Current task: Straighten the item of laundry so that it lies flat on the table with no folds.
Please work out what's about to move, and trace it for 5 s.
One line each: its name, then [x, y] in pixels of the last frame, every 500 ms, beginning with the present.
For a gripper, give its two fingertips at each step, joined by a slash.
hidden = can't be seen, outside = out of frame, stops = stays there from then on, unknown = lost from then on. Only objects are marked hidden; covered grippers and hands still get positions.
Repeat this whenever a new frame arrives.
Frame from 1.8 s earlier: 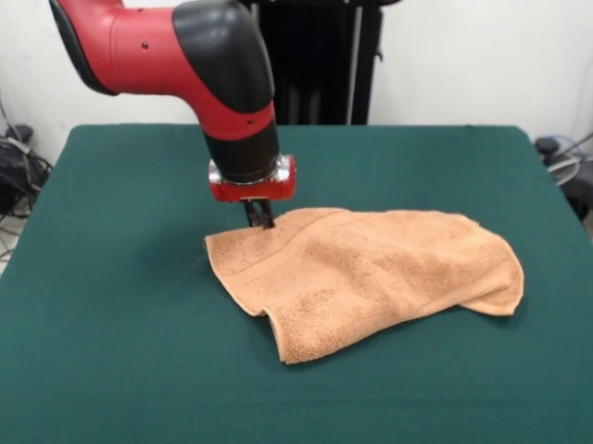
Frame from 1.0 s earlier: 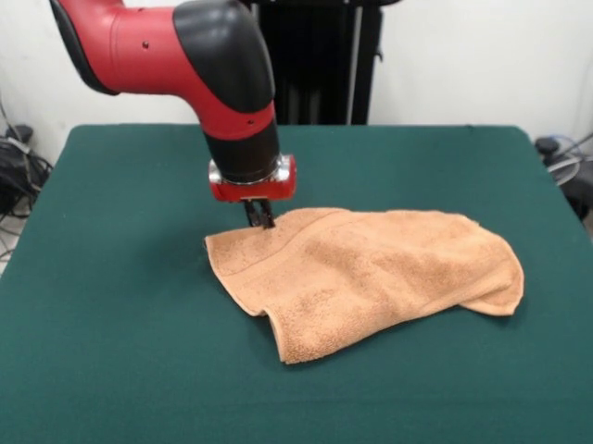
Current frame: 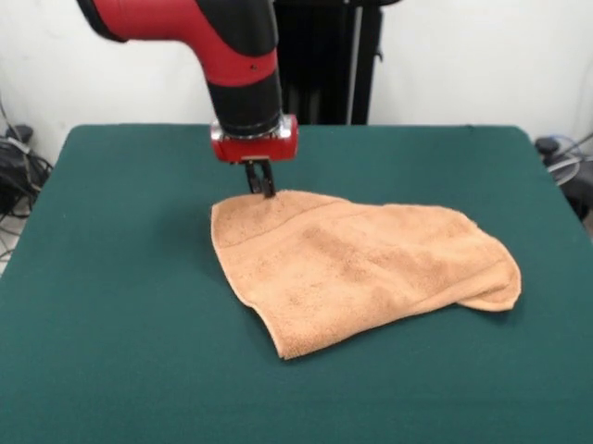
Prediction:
orange towel: [355, 265] [353, 257] [353, 252] [347, 243] [342, 239] [346, 239] [352, 236] [356, 233] stops
gripper: [268, 191]/[268, 191] [272, 178]/[272, 178] [283, 184]/[283, 184] [276, 183]/[276, 183] [265, 181]/[265, 181] [270, 180]/[270, 180] [285, 168]/[285, 168] [294, 161]/[294, 161] [298, 157]/[298, 157] stops

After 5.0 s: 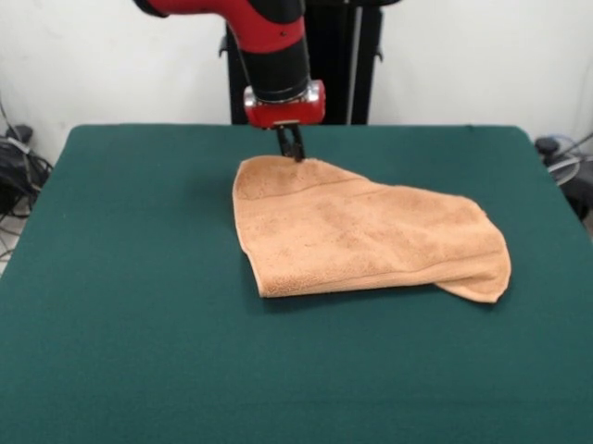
gripper: [301, 158]/[297, 159] [311, 154]/[283, 156] [315, 153]/[288, 155] [364, 162]/[335, 166] [364, 171]/[333, 174] [357, 169]/[325, 171] [347, 187]/[314, 188] [337, 219]/[303, 220] [335, 231]/[301, 232] [339, 227]/[304, 228] [343, 215]/[308, 216]

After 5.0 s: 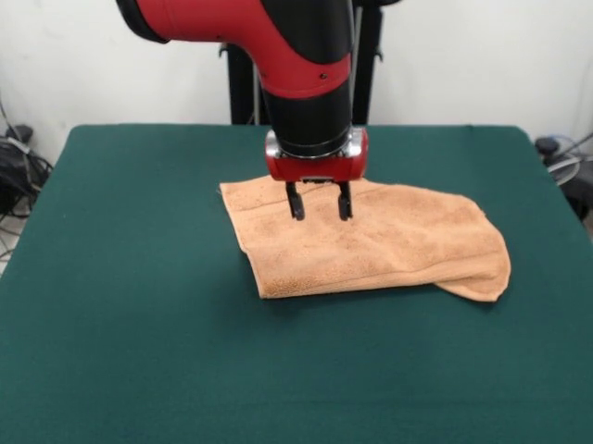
gripper: [343, 217]/[308, 218] [340, 219]/[305, 219] [336, 223]/[300, 224] [334, 224]/[298, 225] [335, 225]/[299, 225] [335, 227]/[299, 228] [337, 234]/[302, 235] [338, 246]/[305, 247] [341, 255]/[310, 256] [341, 259]/[309, 260] [341, 259]/[309, 260]

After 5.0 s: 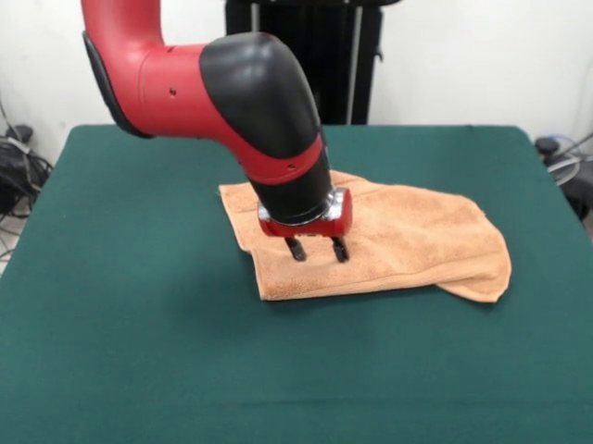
gripper: [341, 260]/[309, 261] [350, 253]/[317, 255] [374, 232]/[335, 235] [372, 228]/[333, 232] [363, 230]/[325, 234] [340, 238]/[304, 240] [317, 241]/[283, 242] [315, 244]/[283, 244] [321, 245]/[289, 246] [328, 247]/[295, 248] [329, 247]/[297, 248]

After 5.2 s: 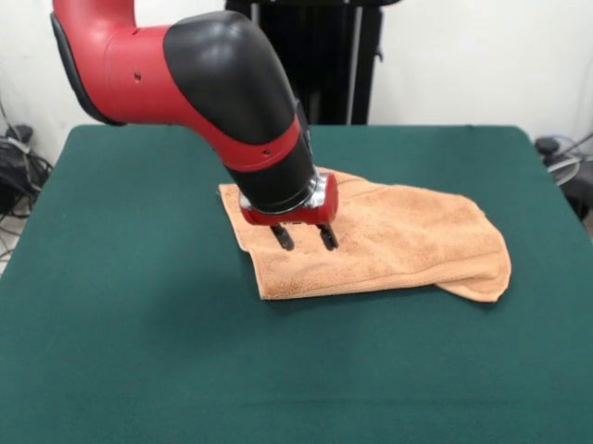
gripper: [329, 247]/[297, 248] [329, 250]/[298, 251] [331, 254]/[299, 255] [349, 269]/[316, 271] [348, 274]/[315, 276] [347, 275]/[314, 276] [347, 273]/[314, 275] [355, 269]/[321, 271] [368, 279]/[335, 281] stops

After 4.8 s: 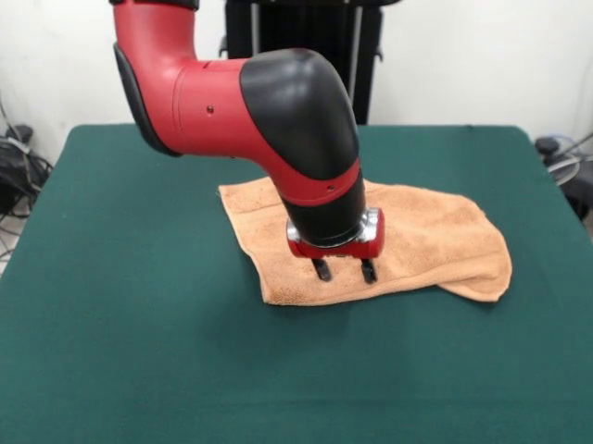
orange towel: [359, 237] [359, 237] [359, 237] [358, 238] [358, 238] [358, 238] [358, 238] [358, 239] [358, 239] [357, 244] [353, 253]
gripper: [368, 281]/[335, 281] [368, 281]/[334, 282] [348, 282]/[339, 282] [342, 282]/[342, 282] [342, 282]/[342, 282] [343, 282]/[343, 282] [341, 283]/[341, 283] [340, 284]/[340, 284] [339, 279]/[339, 279] [328, 272]/[328, 272] [322, 270]/[322, 270]

